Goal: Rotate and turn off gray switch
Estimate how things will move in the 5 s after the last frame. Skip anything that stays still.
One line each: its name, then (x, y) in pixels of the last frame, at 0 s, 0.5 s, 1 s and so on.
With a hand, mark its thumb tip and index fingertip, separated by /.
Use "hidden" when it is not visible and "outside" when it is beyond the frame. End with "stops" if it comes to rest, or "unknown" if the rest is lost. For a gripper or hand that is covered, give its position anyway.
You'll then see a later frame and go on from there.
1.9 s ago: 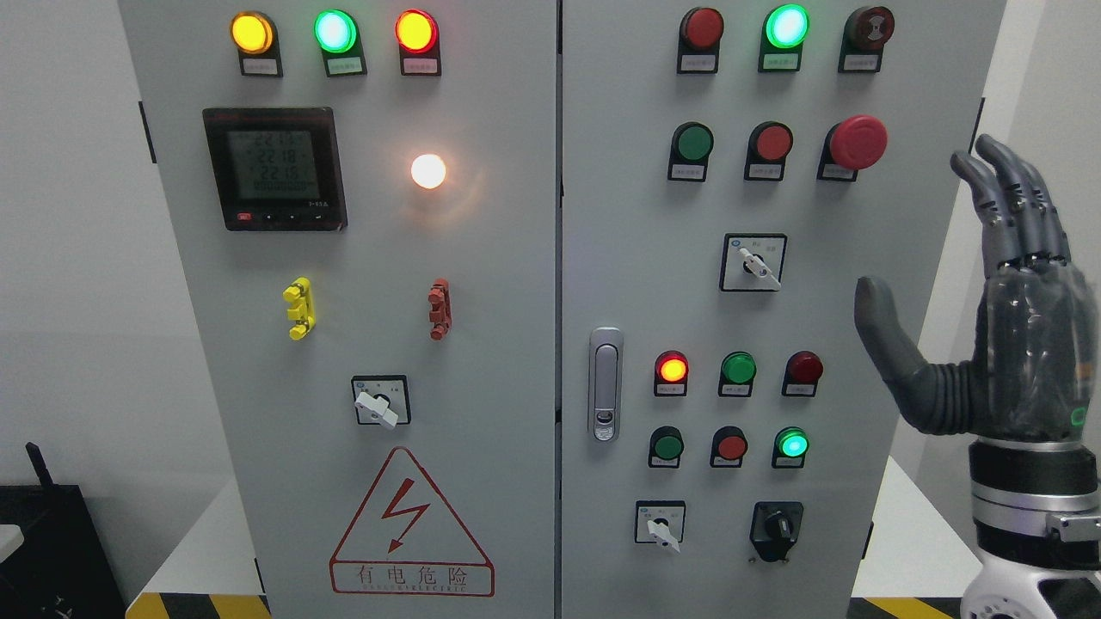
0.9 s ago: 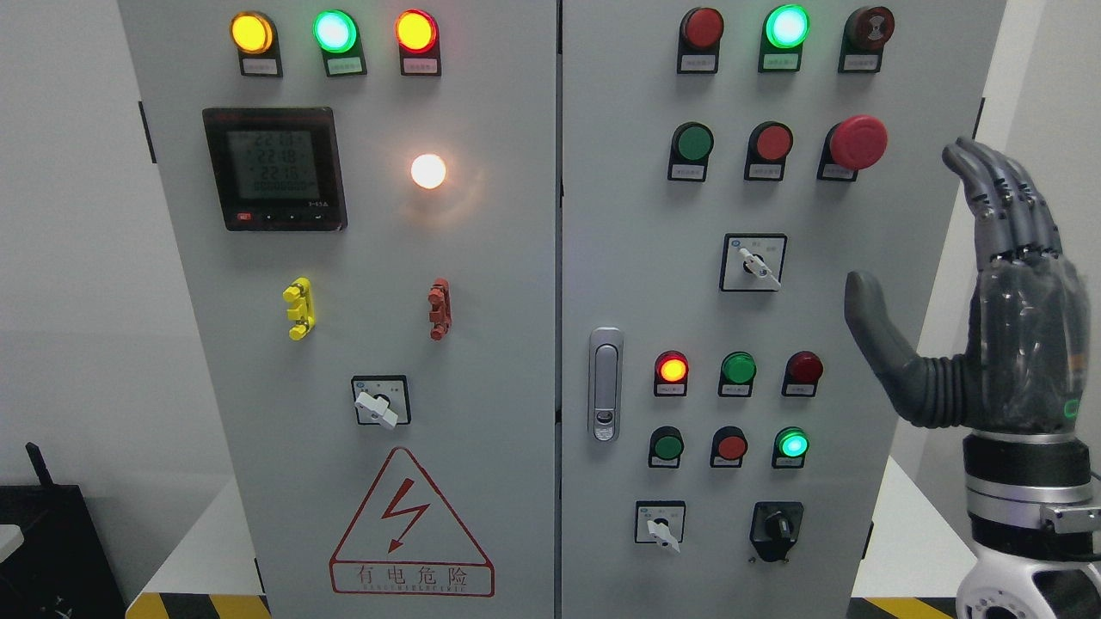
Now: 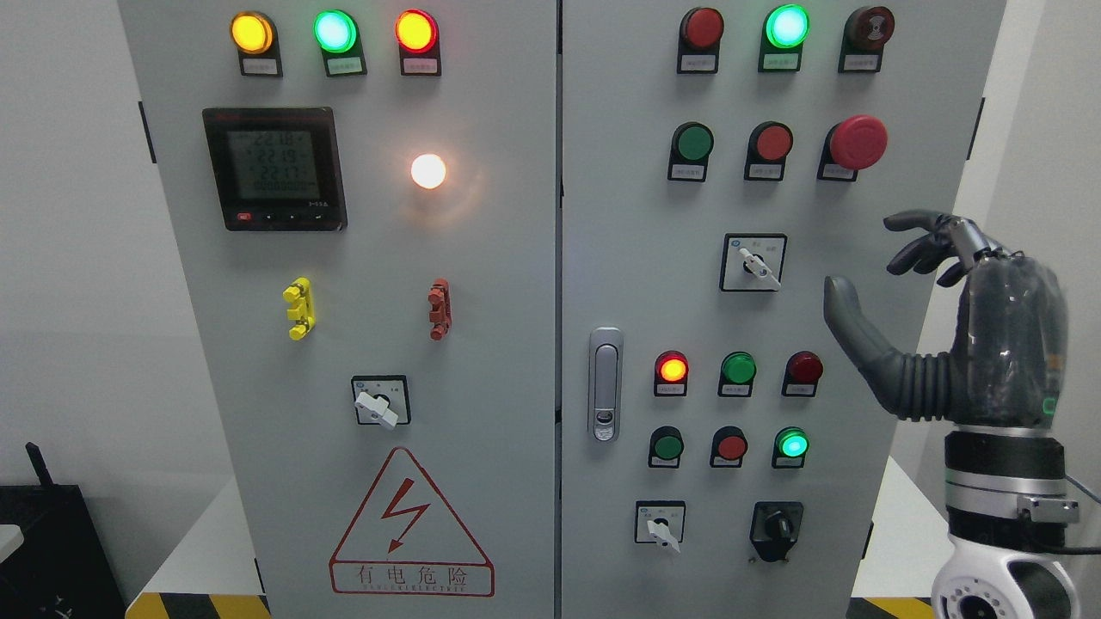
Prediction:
gray five-fingered robot hand: (834, 279)/(886, 222) (805, 287)/(852, 249) (778, 296)/(825, 268) (759, 300)/(804, 279) (751, 295)/(796, 279) (747, 286)/(792, 274) (743, 277)/(788, 268) (739, 278)/(783, 271) (736, 276)/(779, 272) (733, 273)/(775, 273) (729, 271)/(770, 272)

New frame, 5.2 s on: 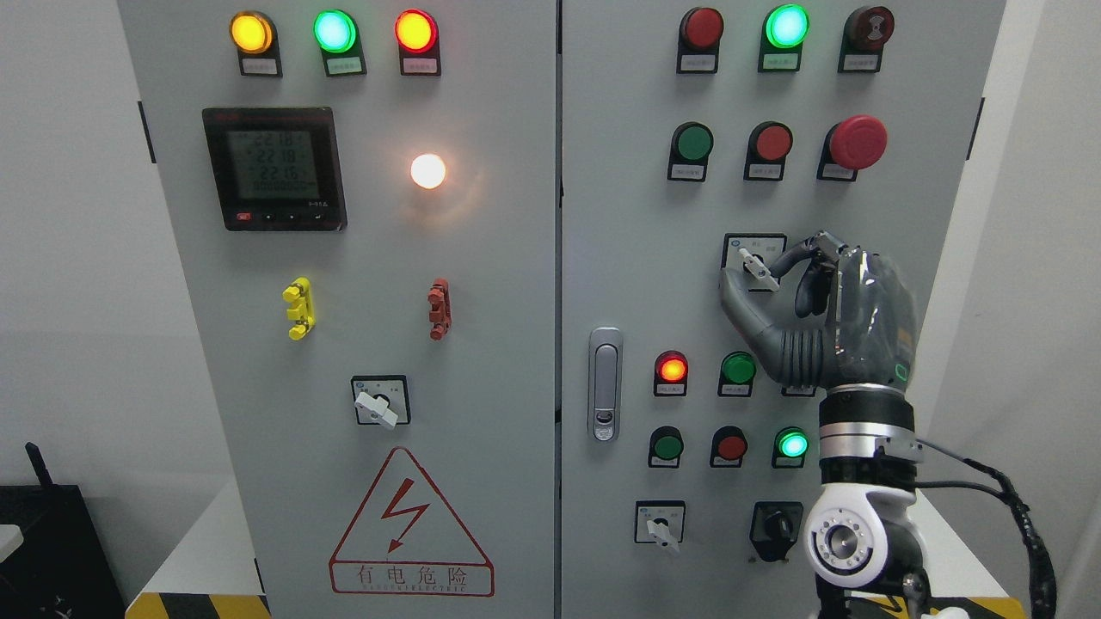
gray five-fingered robot hand: (728, 270)/(769, 272) (728, 268)/(767, 272) (727, 265)/(765, 271) (726, 263)/(760, 270) (723, 263)/(758, 270) (721, 262)/(756, 270) (721, 260)/(755, 270) (726, 256)/(757, 273) (733, 256)/(760, 284) stops

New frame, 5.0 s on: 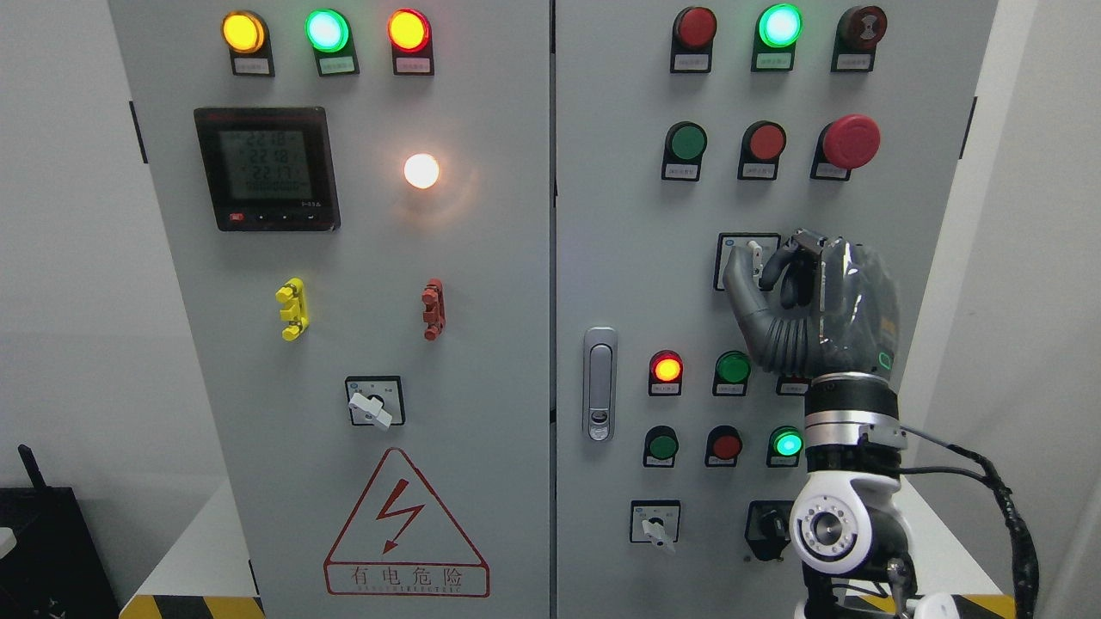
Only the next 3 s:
gray five-fingered robot hand: (738, 249)/(762, 284) (735, 247)/(763, 284) (733, 245)/(763, 284) (737, 248)/(769, 280) (752, 258)/(783, 270) (754, 344)/(784, 292) (786, 411)/(834, 301)

